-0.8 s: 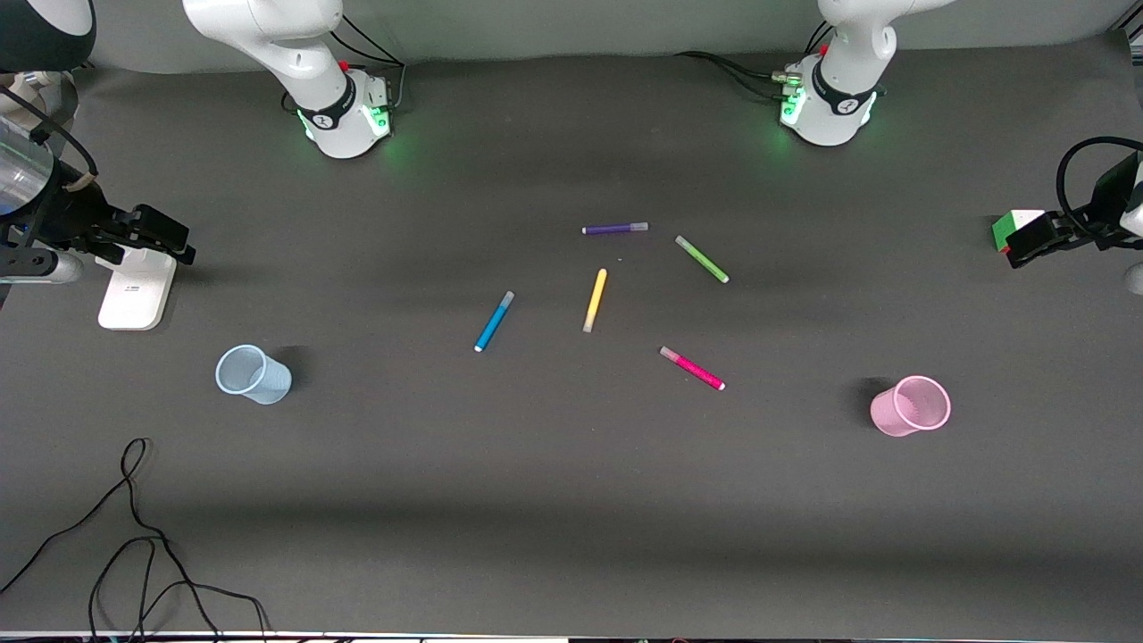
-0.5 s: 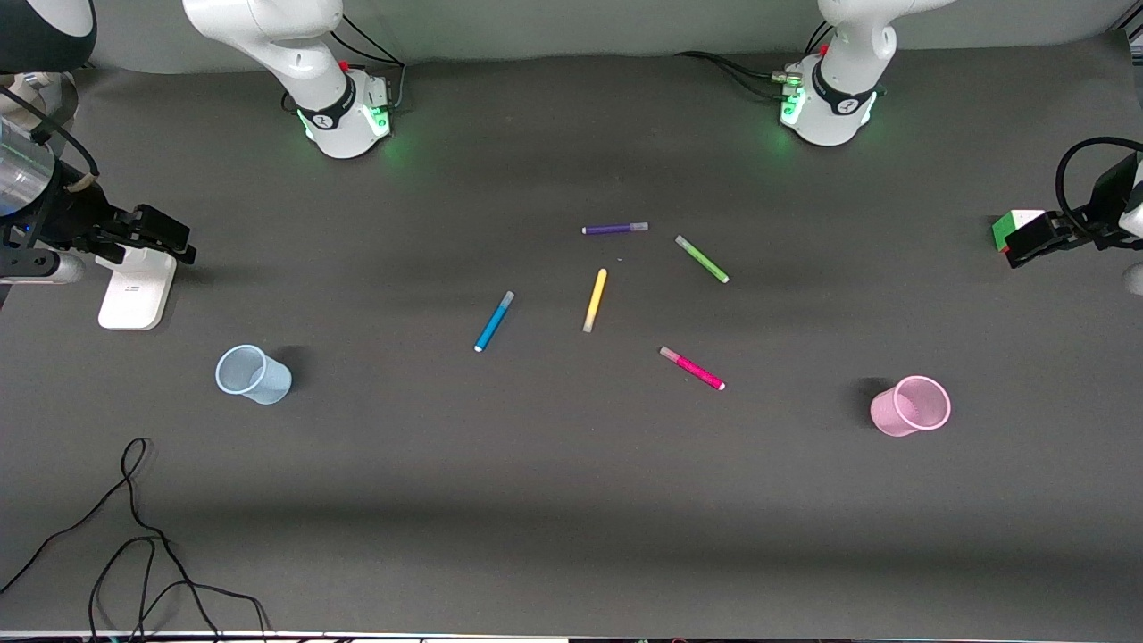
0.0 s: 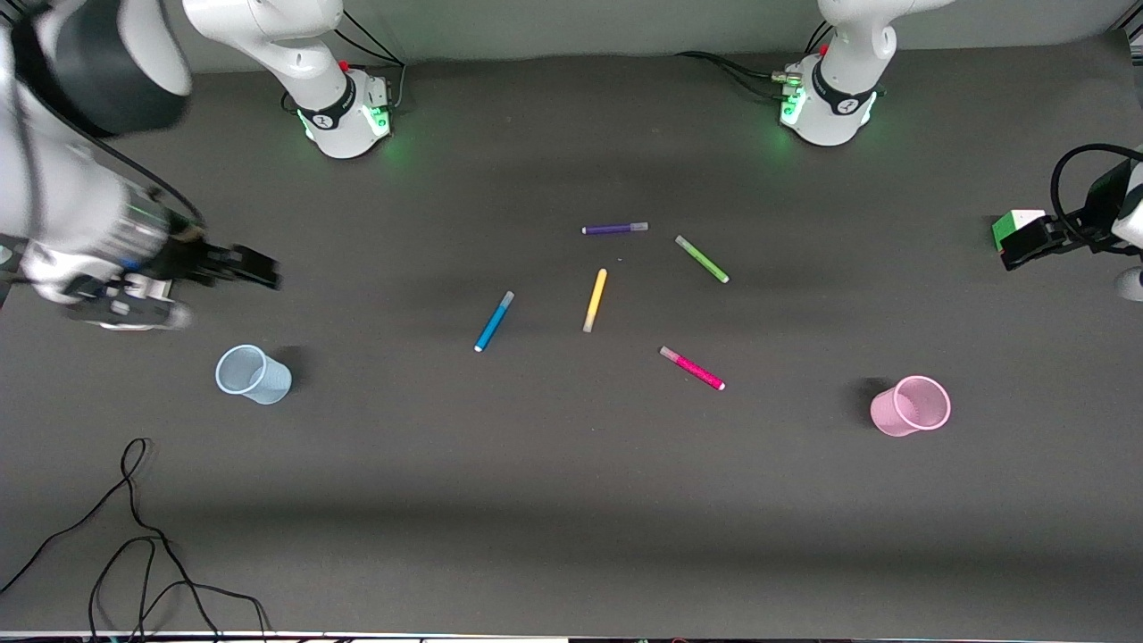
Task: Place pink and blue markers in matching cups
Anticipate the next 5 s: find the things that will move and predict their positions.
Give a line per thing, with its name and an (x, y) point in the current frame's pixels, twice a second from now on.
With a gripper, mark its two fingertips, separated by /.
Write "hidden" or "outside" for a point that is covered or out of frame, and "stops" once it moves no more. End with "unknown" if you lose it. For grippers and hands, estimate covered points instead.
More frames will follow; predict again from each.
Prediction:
blue marker: (495, 321) (495, 321) (495, 321) (495, 321) (495, 321) (425, 325) (273, 344) (209, 375) (209, 385) (242, 380) (254, 376)
robot's left gripper: (1009, 264)/(1088, 247) (927, 306)/(995, 289) (777, 389)/(830, 364) (729, 410)/(776, 381) (696, 412)/(733, 377) (683, 403)/(715, 365) (671, 393)/(699, 354) (660, 374)/(685, 336) (654, 366)/(672, 338) (664, 356)/(669, 349) (705, 356)/(711, 348)
robot's right gripper: (212, 279)/(272, 282) (359, 312)/(407, 326) (440, 330)/(479, 347) (462, 334)/(488, 348) (474, 340)/(481, 344) (418, 348)/(426, 352) (237, 369)/(247, 371) (145, 409)/(157, 408) (193, 405)/(204, 404) (202, 395)/(223, 394) (182, 389)/(237, 386)

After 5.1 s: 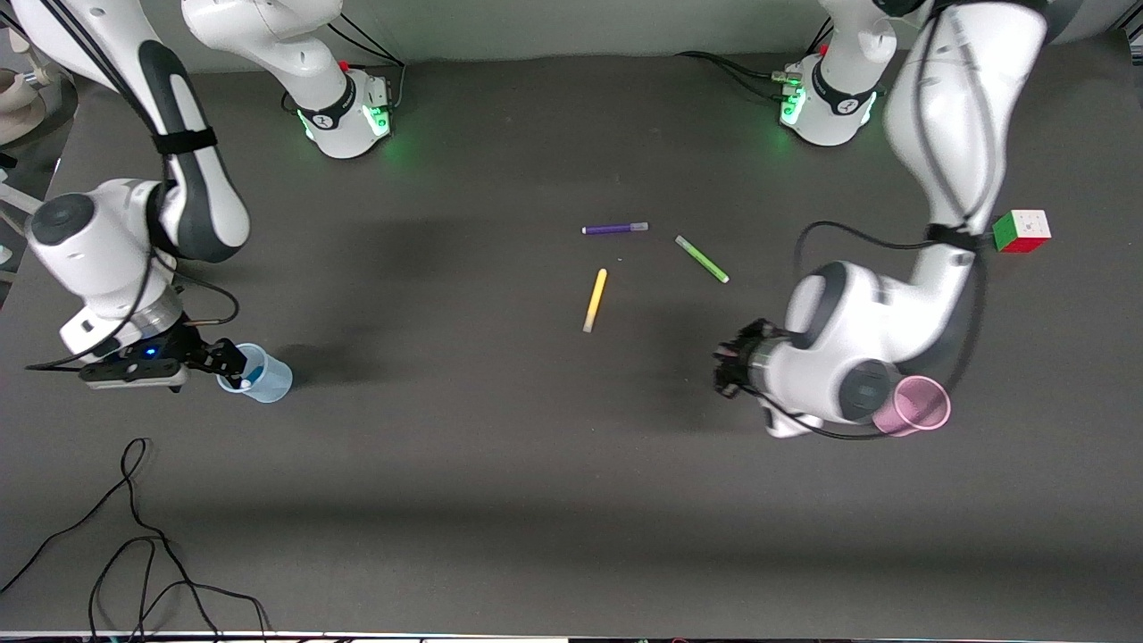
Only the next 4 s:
pink marker: hidden hidden hidden hidden (934, 392) (924, 395) (912, 404) stops
robot's left gripper: (716, 357)/(721, 349) (849, 358)/(855, 350) (922, 358)/(926, 349) (912, 365)/(914, 357) (927, 370)/(928, 362) (914, 372)/(915, 363) (918, 391)/(923, 353) (969, 378)/(994, 342) (990, 337)/(1047, 310)
robot's right gripper: (180, 388)/(236, 385) (148, 367)/(206, 362) (127, 287)/(188, 284) (153, 242)/(216, 245) (157, 244)/(220, 250) (128, 248)/(195, 248) (125, 254)/(190, 253) (123, 255)/(189, 253) (137, 250)/(199, 247)

